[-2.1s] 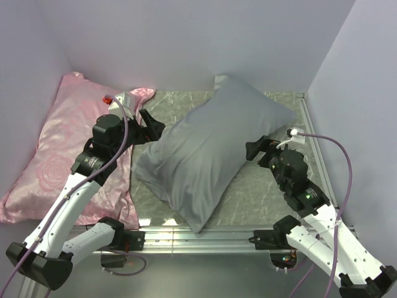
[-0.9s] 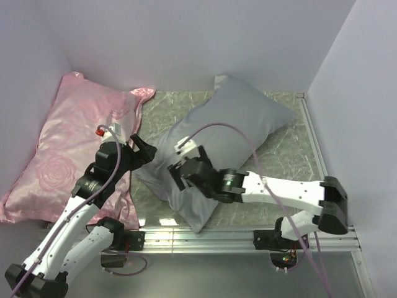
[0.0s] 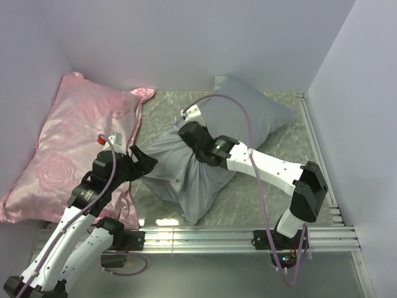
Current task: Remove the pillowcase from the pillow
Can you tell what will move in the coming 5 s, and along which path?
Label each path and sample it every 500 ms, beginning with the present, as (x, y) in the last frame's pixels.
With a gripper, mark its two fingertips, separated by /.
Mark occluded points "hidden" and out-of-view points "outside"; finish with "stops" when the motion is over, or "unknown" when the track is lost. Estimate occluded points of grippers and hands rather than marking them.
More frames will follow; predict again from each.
gray pillowcase: (214, 143) (215, 142) (216, 141) (216, 141) (217, 141) (218, 140) (219, 139) (220, 139) (222, 138) (226, 130) (225, 124)
white pillow: (218, 138) (218, 137) (219, 137) (219, 137) (219, 137) (220, 137) (221, 137) (221, 136) (223, 135) (226, 128) (226, 121)
robot's left gripper: (142, 167)/(156, 160) (157, 174)/(164, 172) (169, 182)/(180, 177) (170, 178)/(181, 173) (174, 175)/(184, 169) (170, 187)/(181, 179) (173, 176)/(183, 169) (175, 181)/(188, 174) (180, 178)/(193, 171) (187, 156)/(187, 156) (187, 141)/(187, 141)
robot's right gripper: (201, 139)/(201, 139) (204, 124)/(204, 124) (206, 124)/(206, 124) (212, 126)/(212, 126) (213, 125)/(213, 125) (215, 124)/(215, 124) (218, 126)/(218, 126) (218, 126)/(218, 126) (216, 129)/(222, 128) (208, 137)/(225, 135) (191, 175)/(207, 168)

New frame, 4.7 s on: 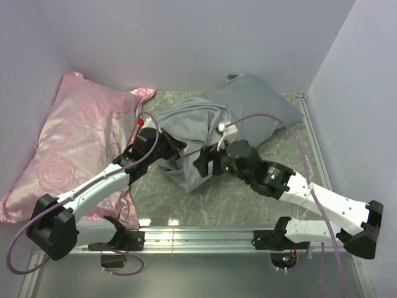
gray pillowcase: (226, 125) (224, 123) (222, 118) (222, 115) (222, 115) (222, 114) (224, 114) (227, 114) (227, 126) stops
white pillow: (227, 122) (225, 120) (222, 116) (222, 113) (221, 112) (221, 112) (223, 113) (223, 119) (224, 130) (225, 131) (226, 127)
robot's left gripper: (185, 144)/(185, 144) (186, 141)/(186, 141) (179, 124)/(179, 124) (178, 116)/(178, 116) (181, 114)/(181, 114) (184, 112)/(184, 112) (187, 110)/(187, 110) (182, 125)/(182, 125) (183, 163)/(183, 163) (188, 160)/(188, 160) (190, 150)/(190, 150)
robot's right gripper: (194, 161)/(211, 154) (197, 171)/(203, 169) (216, 169)/(216, 169) (218, 161)/(223, 161) (204, 169)/(216, 166) (194, 166)/(196, 165) (202, 177)/(202, 177) (222, 157)/(224, 157) (216, 166)/(227, 165) (186, 190)/(199, 179) (192, 181)/(208, 166)

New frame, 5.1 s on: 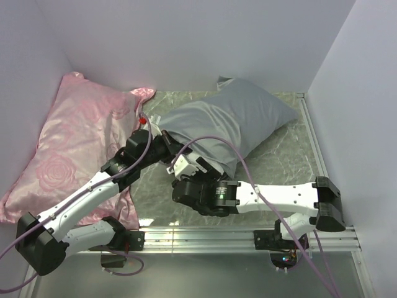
gray pillowcase: (228, 124) (227, 123) (228, 121) (228, 116) (228, 113) (222, 106) (233, 111) (239, 117) stops
white pillow: (226, 127) (227, 123) (230, 121) (230, 114) (230, 112) (221, 107) (220, 110) (223, 115) (221, 115) (222, 113) (227, 111)
robot's left gripper: (190, 149)/(190, 149) (190, 132)/(196, 130) (172, 104)/(184, 105) (153, 115)/(172, 113) (167, 101)/(181, 101) (138, 83)/(138, 83) (175, 99)/(175, 99) (187, 126)/(195, 121) (201, 139)/(209, 133) (194, 130)/(201, 124) (167, 127)/(175, 119)
robot's right gripper: (193, 179)/(208, 165) (215, 148)/(215, 148) (238, 130)/(238, 130) (246, 116)/(247, 116) (246, 114)/(246, 114) (248, 109)/(248, 109) (240, 101)/(241, 101) (236, 103)/(237, 103) (223, 101)/(223, 101) (235, 95)/(235, 95) (231, 98)/(232, 97)

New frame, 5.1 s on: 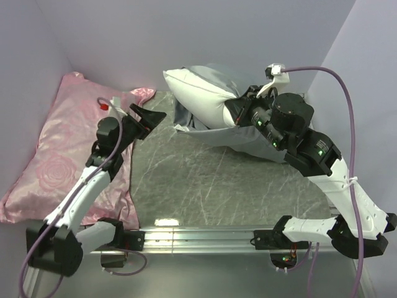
gray pillowcase: (238, 117) (241, 127) (239, 130) (239, 131) (237, 132) (236, 134) (234, 134) (233, 138) (230, 146) (230, 148) (235, 148)
white pillow: (228, 110) (232, 127) (231, 130) (231, 131) (230, 132) (229, 134) (227, 134) (227, 138) (225, 148) (223, 150) (221, 151)
robot's left gripper: (157, 123)/(165, 114) (155, 127)/(161, 115) (165, 142)/(169, 131) (167, 147)/(171, 133) (171, 145)/(174, 130) (170, 144)/(173, 129) (170, 142)/(174, 128) (176, 139)/(176, 139) (173, 160)/(173, 160) stops
robot's right gripper: (228, 100)/(228, 100) (203, 133)/(204, 133) (194, 141)/(195, 141) (192, 145)/(193, 145) (190, 149)/(190, 149) (187, 154)/(188, 154) (184, 157)/(185, 157) (172, 166)/(181, 162) (178, 153)/(197, 147) (195, 143)/(211, 138) (224, 124)/(224, 124)

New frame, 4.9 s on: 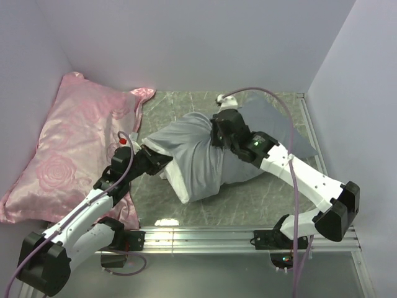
gray pillowcase: (230, 149) (249, 145) (247, 141) (205, 130) (201, 122) (201, 119) (200, 117) (199, 112) (205, 105) (204, 111) (209, 117)
white pillow: (222, 151) (217, 152) (211, 141) (198, 98) (204, 88) (204, 84) (200, 81) (195, 76) (203, 71) (205, 75) (218, 83)
robot's left gripper: (172, 158)/(172, 158) (169, 159)/(169, 159) (171, 132)/(171, 132) (184, 56)/(184, 56) (201, 46)/(201, 45) (201, 42)/(201, 42) (182, 34)/(182, 33) (173, 32)/(173, 31) (187, 39)/(188, 39) (187, 41)/(188, 41) (208, 58)/(209, 58)
robot's right gripper: (212, 133)/(212, 133) (253, 121)/(253, 121) (243, 119)/(255, 122) (232, 75)/(247, 76) (250, 100)/(265, 96) (208, 133)/(222, 129) (218, 150)/(218, 150) (241, 130)/(241, 130) (242, 108)/(242, 108) (251, 93)/(264, 95) (249, 70)/(270, 60)

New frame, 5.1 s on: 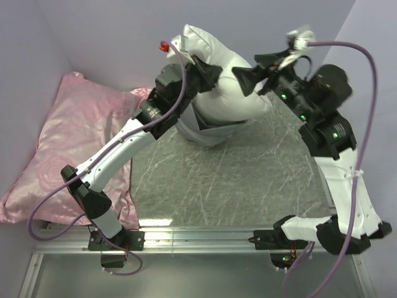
gray pillowcase: (211, 119) (211, 122) (212, 121) (212, 118) (214, 114) (216, 106) (217, 110) (217, 113) (220, 125) (231, 130) (221, 124)
white pillow: (221, 85) (225, 91) (226, 90) (226, 87) (234, 82) (240, 74) (238, 75) (237, 78) (233, 82) (227, 89) (200, 104)
robot's left gripper: (219, 68)/(219, 68) (226, 78)/(227, 78) (229, 79)/(229, 79) (225, 77)/(231, 75) (185, 64)/(200, 59) (159, 72)/(171, 64) (183, 61)/(186, 56) (184, 74)/(184, 74) (184, 107)/(184, 107) (197, 105)/(206, 97) (139, 90)/(151, 76)
robot's right gripper: (234, 67)/(254, 56) (228, 103)/(248, 91) (224, 105)/(243, 94) (237, 95)/(237, 95) (254, 78)/(255, 78) (261, 62)/(262, 62) (258, 63)/(259, 63) (261, 63)/(262, 63) (266, 65)/(267, 65) (233, 88)/(233, 88) (192, 117)/(193, 117)

